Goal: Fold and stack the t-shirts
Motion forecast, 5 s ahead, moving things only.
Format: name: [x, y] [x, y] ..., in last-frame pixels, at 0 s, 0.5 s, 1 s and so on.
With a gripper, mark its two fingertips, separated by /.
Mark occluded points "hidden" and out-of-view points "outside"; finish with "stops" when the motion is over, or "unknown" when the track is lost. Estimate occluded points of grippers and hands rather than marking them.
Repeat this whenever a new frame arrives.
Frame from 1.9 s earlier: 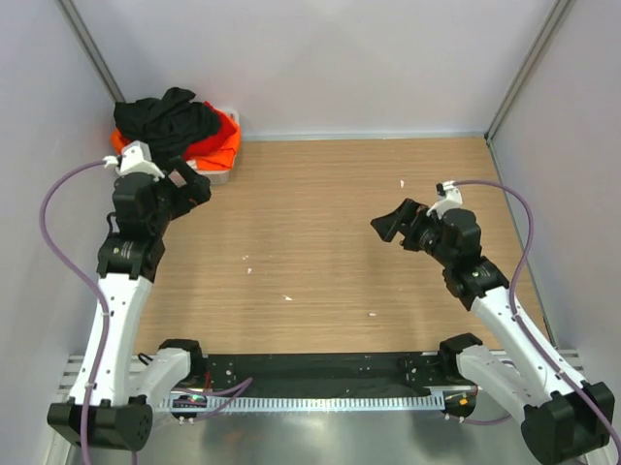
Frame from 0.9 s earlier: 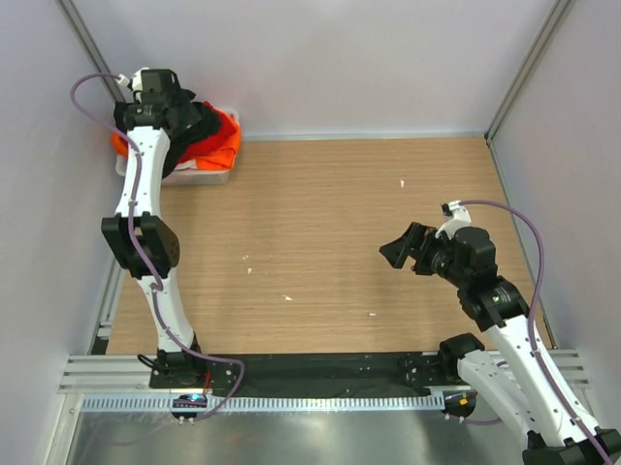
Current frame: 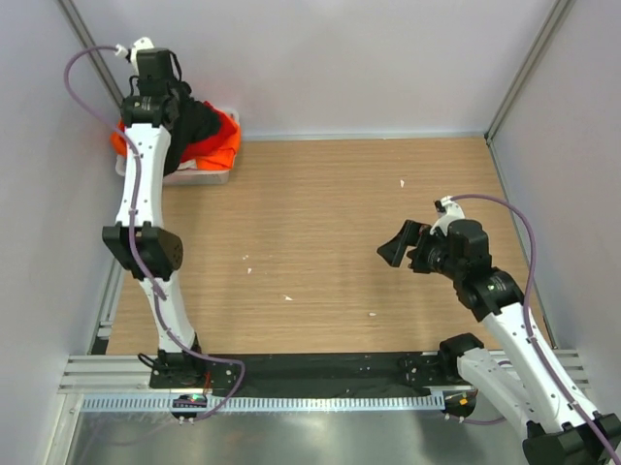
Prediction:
black t-shirt: [173, 124] [266, 160] [334, 260] [335, 262] [335, 262] [333, 262] [335, 261] [335, 251] [363, 248] [390, 272] [405, 253]
robot's left gripper: [182, 100]/[182, 100] [238, 104]/[277, 99] [251, 242]/[288, 242] [250, 294]/[285, 292] [248, 319]/[283, 317] [258, 327]/[283, 325] [275, 317]/[275, 317] [276, 254]/[277, 254] [253, 212]/[253, 212] [263, 209]/[264, 209] [267, 176]/[268, 176]
robot's right gripper: [380, 249]/[407, 252] [420, 224]/[453, 238] [406, 248]/[436, 264] [384, 280]/[408, 295] [386, 279]/[394, 285] [392, 281]/[392, 281] [395, 278]/[395, 278] [412, 224]/[412, 224] [482, 198]/[482, 198] [543, 227]/[543, 226] [584, 160]/[585, 160]

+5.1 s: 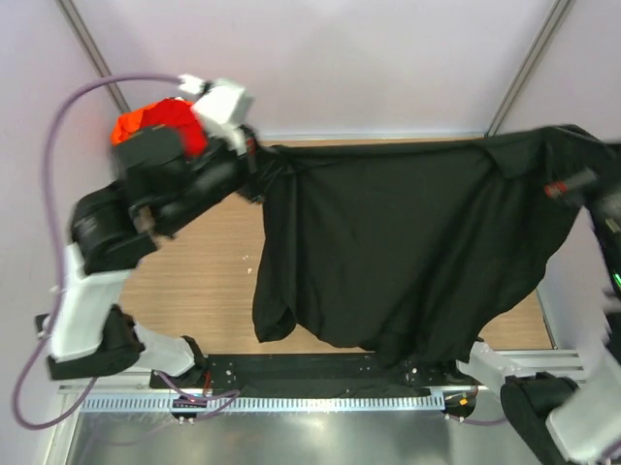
black t-shirt: [408, 242] [326, 266] [325, 266] [325, 266] [334, 259] [354, 243] [361, 239] stops
robot's left gripper: [291, 155]/[292, 155] [249, 203]/[281, 199] [240, 237]/[275, 233] [232, 263]/[266, 257] [229, 270]/[262, 264] [229, 271]/[261, 265] [246, 278]/[277, 274] [263, 272]/[279, 269] [261, 259]/[263, 259] [220, 266]/[251, 257] [233, 291]/[262, 281]
robot's right gripper: [543, 122]/[543, 122] [397, 180]/[428, 187] [393, 177]/[424, 188] [350, 211]/[375, 216] [366, 202]/[390, 208] [399, 170]/[422, 178] [401, 168]/[430, 177] [404, 188]/[435, 199] [400, 199]/[431, 210] [398, 186]/[429, 196] [384, 167]/[412, 176]

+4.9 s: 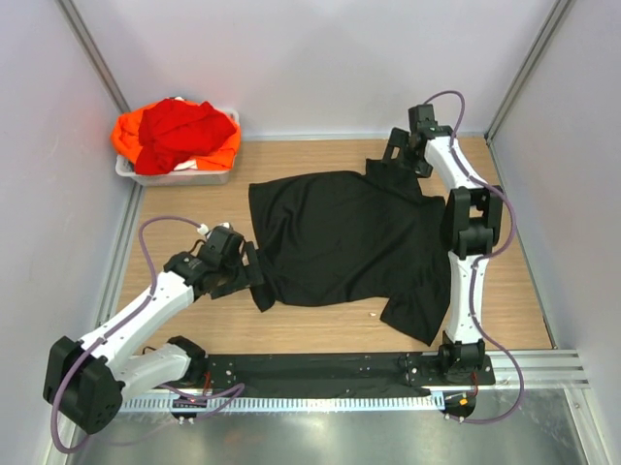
black t-shirt: [359, 240] [359, 240] [360, 239] [364, 235] stops
robot's left gripper: [233, 290]/[262, 280] [233, 296]/[263, 286] [234, 299]/[263, 290] [232, 295]/[261, 286] [235, 300]/[261, 289] [245, 298]/[268, 288] [247, 306]/[269, 296] [249, 305]/[269, 295] [246, 308]/[266, 299] [247, 306]/[267, 296] [266, 295]/[268, 295]
robot's right gripper: [385, 167]/[413, 176] [387, 173]/[402, 178] [397, 164]/[397, 164] [394, 143]/[419, 153] [420, 109]/[452, 123] [420, 248]/[450, 269] [398, 309]/[432, 326] [403, 310]/[424, 320] [406, 318]/[416, 323] [405, 316]/[406, 316] [403, 315]/[404, 315]

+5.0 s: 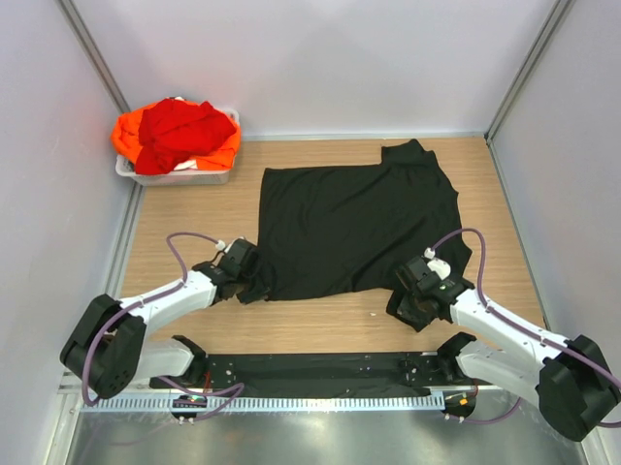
black t-shirt: [367, 231] [359, 229] [357, 223] [357, 217] [357, 214] [357, 211] [357, 211] [357, 211] [357, 211] [357, 212] [353, 217]
robot's left gripper: [267, 295]/[267, 295] [258, 295]/[258, 295] [260, 273]/[260, 273] [255, 248]/[255, 248] [261, 226]/[261, 226] [247, 215]/[271, 210] [227, 244]/[259, 233] [238, 257]/[266, 242] [243, 260]/[268, 245] [259, 248]/[259, 248] [247, 252]/[247, 252]
robot's right gripper: [403, 315]/[404, 315] [414, 301]/[414, 301] [418, 275]/[419, 275] [419, 241]/[420, 241] [427, 223]/[428, 223] [402, 202]/[431, 196] [447, 214]/[479, 231] [439, 244]/[458, 263] [447, 252]/[451, 257] [451, 255]/[451, 255] [460, 256]/[460, 257]

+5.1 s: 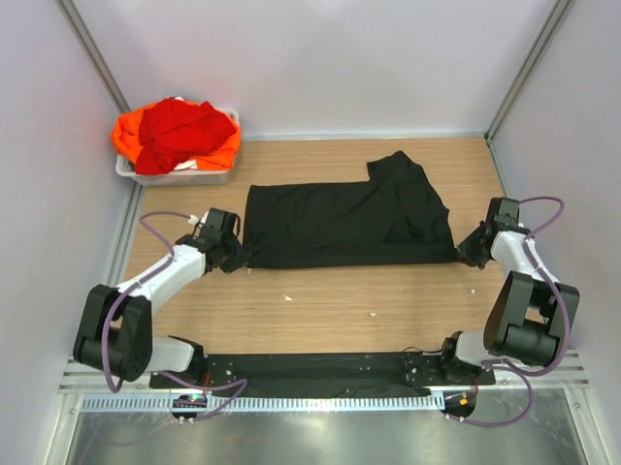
black t-shirt: [352, 219] [346, 233] stops
robot's left gripper: [245, 263]/[245, 262] [221, 291]/[246, 274] [192, 254]/[228, 243] [180, 257]/[216, 246] [179, 258]/[215, 246] [178, 258]/[214, 246] [178, 258]/[214, 246] [177, 258]/[213, 246] [176, 258]/[212, 246] [185, 254]/[219, 242] [180, 240]/[216, 228]
robot's right gripper: [459, 257]/[461, 260] [452, 244]/[474, 264] [415, 245]/[421, 248] [406, 241]/[409, 242] [388, 225]/[391, 226] [364, 203]/[386, 208] [388, 178]/[412, 183] [390, 146]/[411, 152] [388, 161]/[399, 163] [390, 160]/[391, 160] [383, 139]/[409, 144]

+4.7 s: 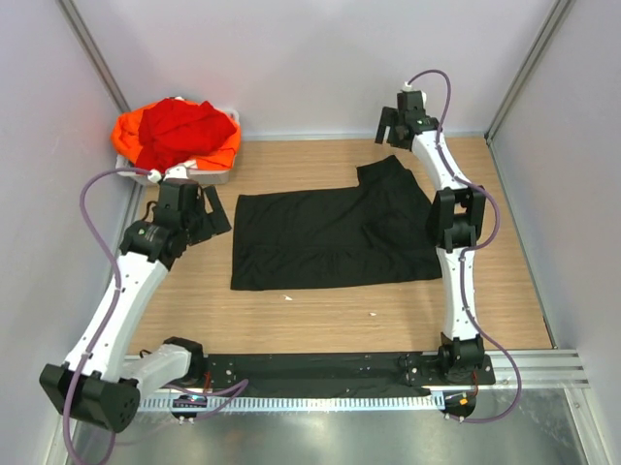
robot's left gripper: [192, 234]/[225, 222] [178, 252]/[214, 241] [181, 255]/[217, 245] [215, 212]/[247, 201] [244, 176]/[271, 167] [256, 180]/[275, 175] [266, 180]/[269, 179] [267, 184]/[267, 184] [263, 176]/[263, 176] [258, 186]/[258, 186] [255, 198]/[255, 198]
robot's right gripper: [381, 141]/[408, 146] [383, 152]/[408, 156] [392, 159]/[398, 160] [397, 171]/[397, 171] [422, 175]/[423, 175] [429, 175]/[430, 175] [428, 176]/[429, 176] [426, 174]/[426, 174] [426, 159]/[427, 159] [427, 179]/[428, 179] [436, 207]/[437, 207]

